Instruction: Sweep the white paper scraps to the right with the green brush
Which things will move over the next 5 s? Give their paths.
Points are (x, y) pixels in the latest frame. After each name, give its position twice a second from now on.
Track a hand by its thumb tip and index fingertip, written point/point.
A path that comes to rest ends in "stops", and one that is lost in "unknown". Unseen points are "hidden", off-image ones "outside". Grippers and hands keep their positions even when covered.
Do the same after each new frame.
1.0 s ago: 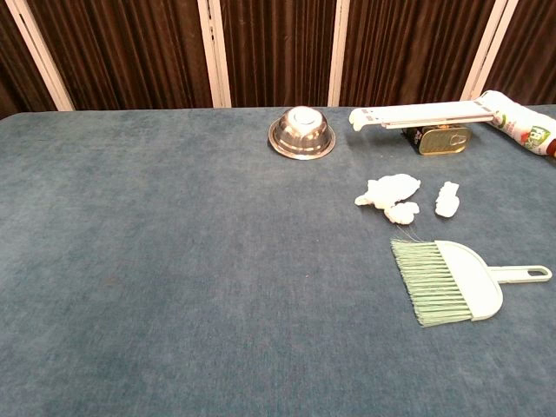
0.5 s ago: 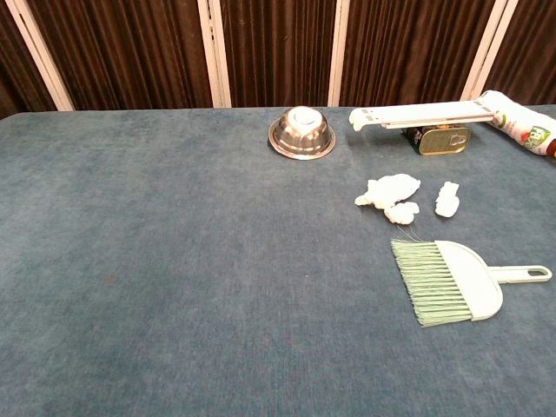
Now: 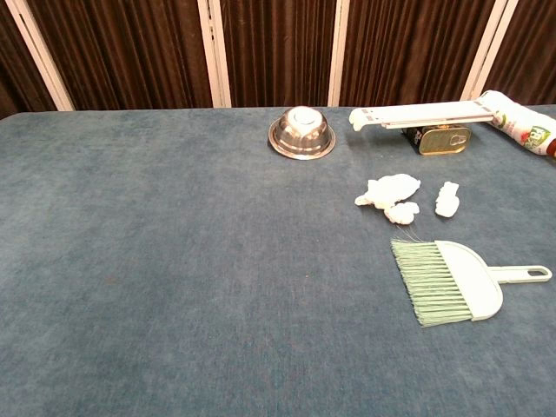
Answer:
green hand brush: (459, 281) (459, 281) (459, 281) (459, 281) (459, 282) (451, 260) (427, 210) (401, 188) (435, 176) (482, 139) (416, 166)
crumpled white paper scrap: (378, 195) (378, 195) (378, 195) (378, 195) (378, 195) (378, 195) (378, 195) hidden hidden (455, 177) (458, 179)
round white paper scrap: (402, 213) (402, 213) (402, 213) (402, 213) (402, 213) (402, 213) hidden (403, 213) (412, 215) (441, 228) (447, 230)
small white paper scrap: (447, 200) (447, 200) (447, 200) (447, 200) (447, 200) (447, 200) hidden (447, 200) (451, 200) (470, 201) (479, 212)
right robot hand: outside outside (532, 280)/(514, 242) (516, 286)/(504, 256) (509, 291)/(503, 265) (502, 262)/(500, 240) (478, 199)/(477, 177) (446, 173)/(444, 155) (482, 160)/(479, 143) (533, 119)/(532, 98) (463, 142)/(459, 123)

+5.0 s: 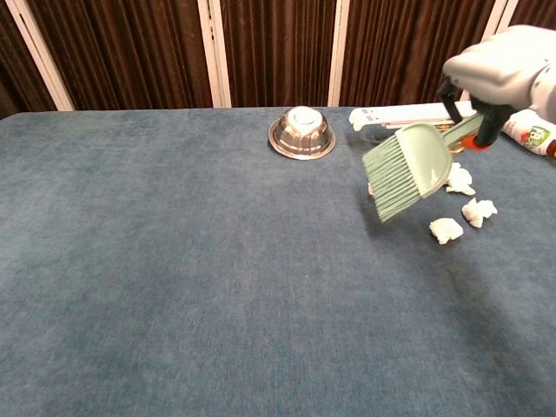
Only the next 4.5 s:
green hand brush: (416, 166) (415, 186) (509, 152) (495, 172) (486, 209) (510, 177) (533, 121) (516, 193) (487, 265) (487, 281)
large white paper scrap: (397, 187) hidden (486, 176) hidden (493, 180) hidden (493, 180) hidden (493, 180) (493, 180)
crumpled white paper scrap: (458, 179) (458, 179) hidden hidden (486, 160) hidden (486, 160) hidden (486, 160) (486, 160)
round white paper scrap: (447, 230) (447, 230) (447, 230) (447, 230) (444, 232) (456, 209) (461, 209) stops
right robot hand: (463, 142)/(459, 123) (459, 164)/(453, 148) (554, 130)/(551, 109) (547, 141)/(538, 120) (537, 176)/(527, 157) (554, 152)/(554, 133) outside outside (547, 232)/(536, 203) (554, 219)/(534, 159)

